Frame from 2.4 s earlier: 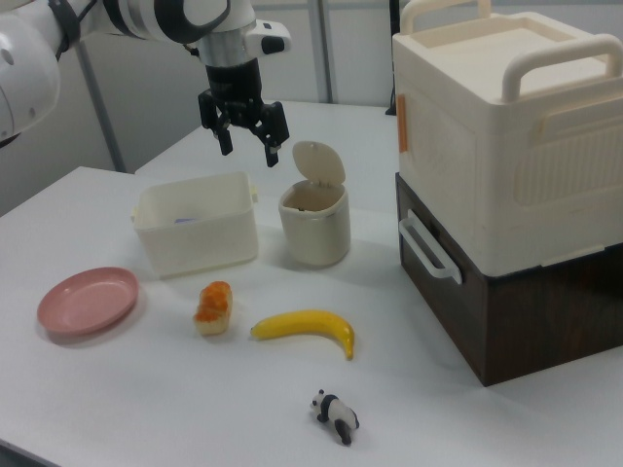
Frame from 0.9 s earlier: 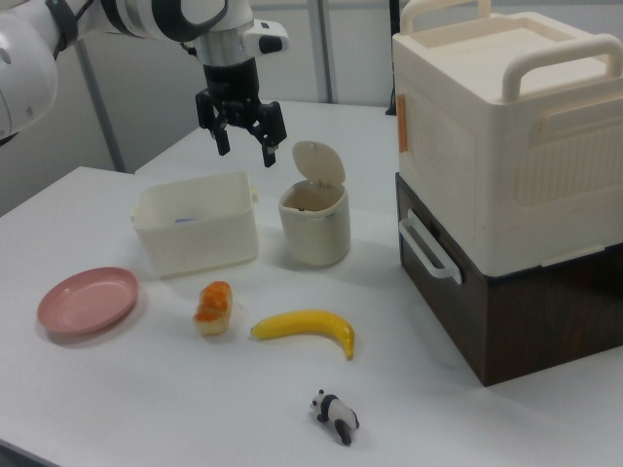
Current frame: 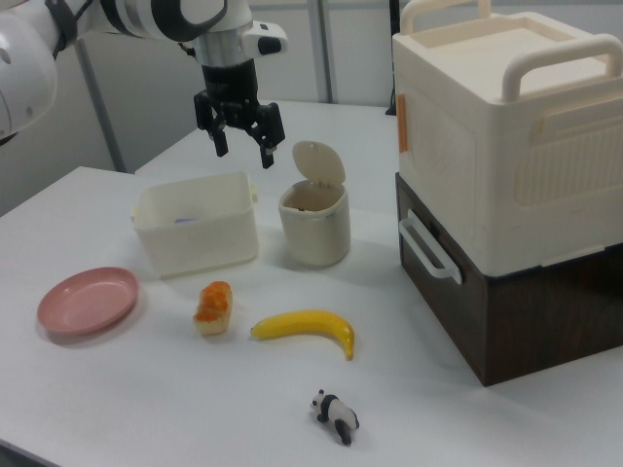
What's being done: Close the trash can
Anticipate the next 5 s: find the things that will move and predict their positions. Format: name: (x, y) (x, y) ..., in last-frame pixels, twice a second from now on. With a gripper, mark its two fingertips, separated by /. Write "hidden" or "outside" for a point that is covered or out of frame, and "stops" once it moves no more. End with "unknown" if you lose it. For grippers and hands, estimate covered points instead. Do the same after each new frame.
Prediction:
gripper: (268, 165)/(226, 155) (264, 164)/(222, 154) (254, 169)/(234, 165) (273, 161)/(273, 160) (299, 144)/(298, 144) (300, 123)/(299, 122) (316, 138)/(316, 138) (325, 132)/(324, 132) (328, 129)/(328, 129) (331, 138)/(330, 137) (320, 144)/(320, 144)

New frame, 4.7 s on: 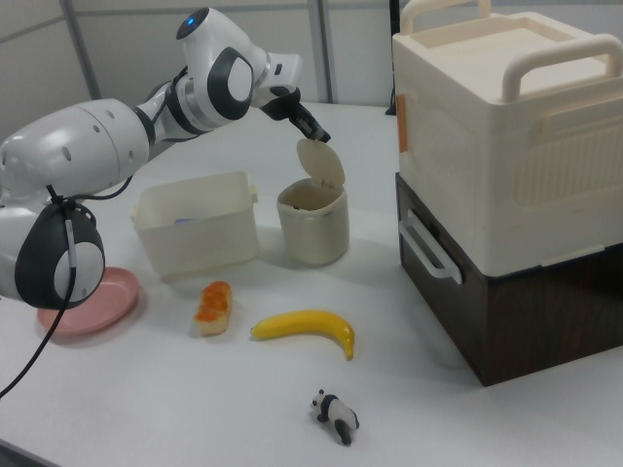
small cream trash can with lid: (314, 206) (314, 209) (313, 214) (312, 220) stops
gripper: (327, 139)/(327, 139) (318, 146)/(318, 146) (310, 158)/(310, 158) (307, 179)/(307, 178) (305, 188)/(305, 188) (297, 198)/(297, 197) (296, 200)/(296, 200) (298, 202)/(297, 202) (304, 184)/(304, 184) (275, 151)/(275, 151) (250, 160)/(247, 159)

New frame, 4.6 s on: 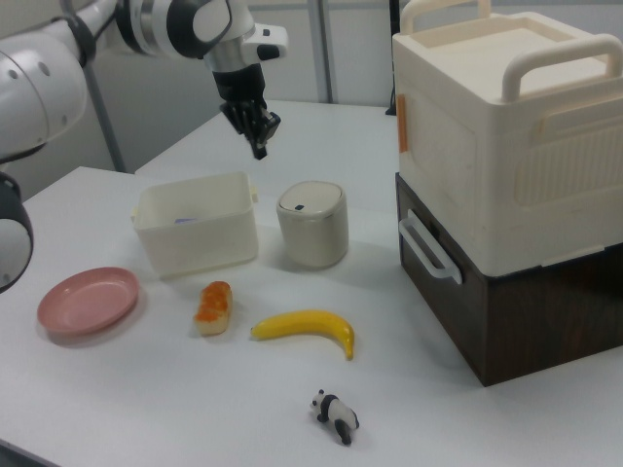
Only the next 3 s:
gripper: (261, 157)/(261, 157) (252, 162)/(244, 159) (266, 151)/(226, 140) (267, 141)/(225, 129) (260, 142)/(218, 130) (260, 143)/(218, 132) (258, 148)/(217, 136)

